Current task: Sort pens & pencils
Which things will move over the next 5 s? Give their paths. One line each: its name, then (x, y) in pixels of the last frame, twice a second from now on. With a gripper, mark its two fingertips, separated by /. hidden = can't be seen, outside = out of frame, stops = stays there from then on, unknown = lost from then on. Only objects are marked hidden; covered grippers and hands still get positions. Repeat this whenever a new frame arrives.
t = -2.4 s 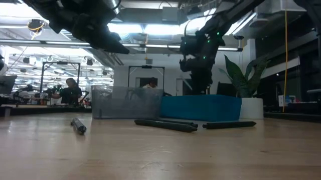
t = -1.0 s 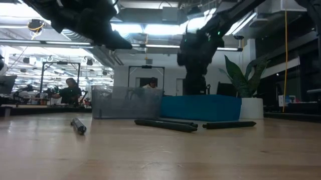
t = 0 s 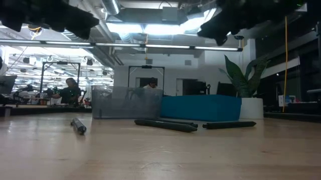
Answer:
black pen: (78, 126) (78, 126) (78, 126) (78, 126) (78, 126) (78, 126) (78, 126) (75, 126) (78, 126) (104, 80) (123, 53)
robot's left gripper: (97, 20)/(92, 17) (75, 17)/(64, 12) (95, 47)/(88, 43) (95, 83)/(88, 82) (84, 92)/(74, 92) (76, 112)/(64, 114) (81, 115)/(70, 118) (78, 131)/(66, 134) (71, 134)/(69, 135) (99, 92)/(98, 92) (123, 49)/(122, 49)
robot's right gripper: (201, 30)/(198, 36) (214, 32)/(209, 38) (218, 26)/(212, 33) (219, 31)/(213, 38) (220, 35)/(214, 41) (220, 35)/(214, 41) (220, 35)/(214, 41) (221, 35)/(214, 42) (222, 38)/(215, 45) (222, 39)/(216, 46) (223, 42)/(216, 48)

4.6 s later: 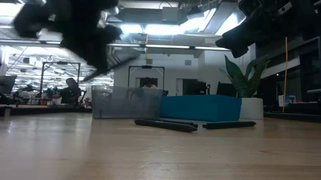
black pen: (110, 69) (126, 48) (127, 60) (124, 78) (122, 93) (121, 102) (121, 115) (123, 116) stops
robot's left gripper: (107, 72)/(105, 72) (125, 51)/(125, 51) (126, 62)/(126, 62) (126, 72)/(126, 72) (123, 95)/(123, 95) (123, 95)/(123, 95) (127, 93)/(127, 92) (146, 64)/(146, 62) (153, 17)/(149, 13) outside (151, 20)/(148, 16)
robot's right gripper: (222, 41)/(216, 47) (223, 42)/(216, 48) (223, 44)/(217, 49) (225, 48)/(218, 53) (225, 49)/(218, 54) (225, 49)/(218, 55) (225, 49)/(218, 55) (225, 49)/(218, 55) (226, 51)/(219, 56) (239, 33)/(228, 40) (250, 21)/(236, 30)

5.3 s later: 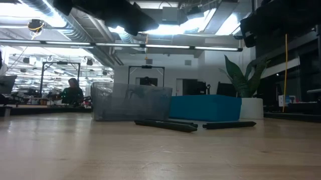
black pen: (171, 123) (171, 123) (171, 123) (171, 123) (171, 123) (171, 123) (171, 123) (170, 123) (170, 112) (165, 77) (152, 47)
robot's left gripper: (157, 27)/(153, 24) (163, 56)/(160, 55) (158, 83)/(154, 84) (157, 89)/(152, 91) (161, 96)/(156, 99) (160, 116)/(154, 118) (156, 122)/(150, 124) (153, 126)/(147, 128) (151, 125)/(150, 125) (158, 77)/(157, 77) (140, 54)/(139, 54)
robot's right gripper: (256, 19)/(241, 28) (256, 20)/(241, 30) (257, 24)/(242, 33) (258, 29)/(243, 37) (258, 30)/(243, 38) (259, 33)/(244, 41) (259, 34)/(244, 42) (260, 35)/(244, 43) (260, 35)/(245, 43) (261, 39)/(246, 46) (261, 39)/(246, 46)

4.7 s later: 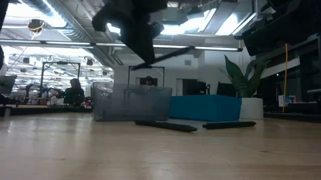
black pen: (162, 58) (145, 40) (138, 46) (133, 58) (129, 71) (127, 86) (125, 101) (126, 112) (127, 116) stops
robot's left gripper: (151, 63)/(150, 63) (138, 44)/(137, 44) (136, 49)/(136, 49) (132, 59)/(132, 59) (124, 73)/(124, 73) (117, 79)/(117, 79) (117, 103)/(117, 103) (122, 100)/(122, 100) (139, 63)/(138, 63) (140, 58)/(137, 57) (149, 61)/(144, 60)
robot's right gripper: (261, 39)/(246, 46) (260, 38)/(245, 46) (260, 36)/(245, 44) (260, 37)/(245, 44) (260, 36)/(245, 44) (252, 42)/(239, 48) (253, 44)/(240, 49) (253, 44)/(240, 49) (253, 44)/(240, 50) (254, 44)/(241, 50) (254, 42)/(241, 49)

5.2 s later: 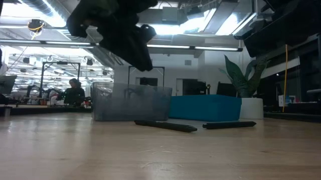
black pen: (166, 125) (166, 125) (166, 125) (166, 125) (166, 125) (164, 120) (161, 112) (158, 105) (154, 53) (139, 43) (133, 52)
robot's left gripper: (149, 69)/(144, 69) (160, 73)/(155, 74) (158, 97)/(151, 99) (159, 110)/(152, 113) (162, 112)/(155, 115) (159, 127)/(151, 129) (152, 132)/(151, 132) (154, 105)/(154, 105) (152, 50)/(151, 50) (133, 41)/(133, 41) (135, 53)/(135, 53)
robot's right gripper: (259, 40)/(245, 48) (259, 41)/(245, 48) (264, 42)/(248, 50) (265, 41)/(249, 49) (265, 41)/(249, 49) (265, 43)/(250, 51) (265, 43)/(250, 51) (265, 43)/(250, 51) (270, 44)/(253, 52) (273, 42)/(255, 51) (272, 40)/(254, 48)

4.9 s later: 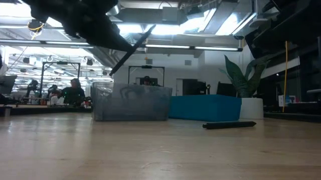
black pen: (132, 50) (133, 61) (127, 70) (125, 89) (125, 98) (127, 115) stops
robot's left gripper: (133, 50)/(133, 50) (136, 61)/(136, 61) (129, 69)/(129, 69) (127, 88)/(127, 88) (126, 98)/(126, 98) (127, 98)/(126, 97) (146, 61)/(145, 60) (137, 26)/(134, 23) (123, 31)/(120, 28) (113, 28)/(109, 25) (110, 26)/(105, 23)
robot's right gripper: (272, 40)/(254, 48) (272, 40)/(254, 48) (272, 40)/(254, 48) (269, 41)/(252, 49) (270, 45)/(253, 53) (270, 45)/(253, 53) (259, 46)/(245, 52) (241, 28)/(231, 35) (231, 35)/(224, 42) (239, 75)/(230, 79) (248, 115)/(237, 114)

